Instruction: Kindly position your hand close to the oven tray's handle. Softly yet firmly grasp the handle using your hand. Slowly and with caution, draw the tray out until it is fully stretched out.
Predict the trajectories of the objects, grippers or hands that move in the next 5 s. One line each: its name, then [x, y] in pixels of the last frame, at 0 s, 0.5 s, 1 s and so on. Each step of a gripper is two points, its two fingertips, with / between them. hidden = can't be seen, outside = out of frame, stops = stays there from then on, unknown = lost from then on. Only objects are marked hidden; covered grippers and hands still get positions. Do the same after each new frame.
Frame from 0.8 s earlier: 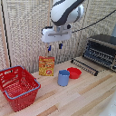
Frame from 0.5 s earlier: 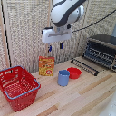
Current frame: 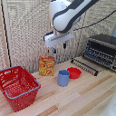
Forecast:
gripper: [65, 48]/[56, 52] [68, 47]/[61, 53] [72, 48]/[65, 55] [76, 51]/[70, 59] [84, 50]/[79, 58] [87, 50]/[83, 58] [90, 49]/[86, 57] [97, 49]/[93, 56] [102, 49]/[97, 56] [106, 51]/[100, 58] [108, 53]/[101, 60]

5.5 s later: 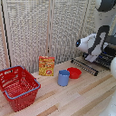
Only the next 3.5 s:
metal wire oven tray: [105, 53] [105, 53] [105, 53] [104, 54] [102, 55] [102, 55] [100, 56] [97, 56]
gripper: [108, 52]/[104, 57] [107, 53]/[105, 55] [105, 53]/[103, 56] [100, 55]/[98, 57] [100, 55]/[98, 57] [99, 55]/[97, 57] [95, 55]/[93, 58] [92, 55]/[88, 60]

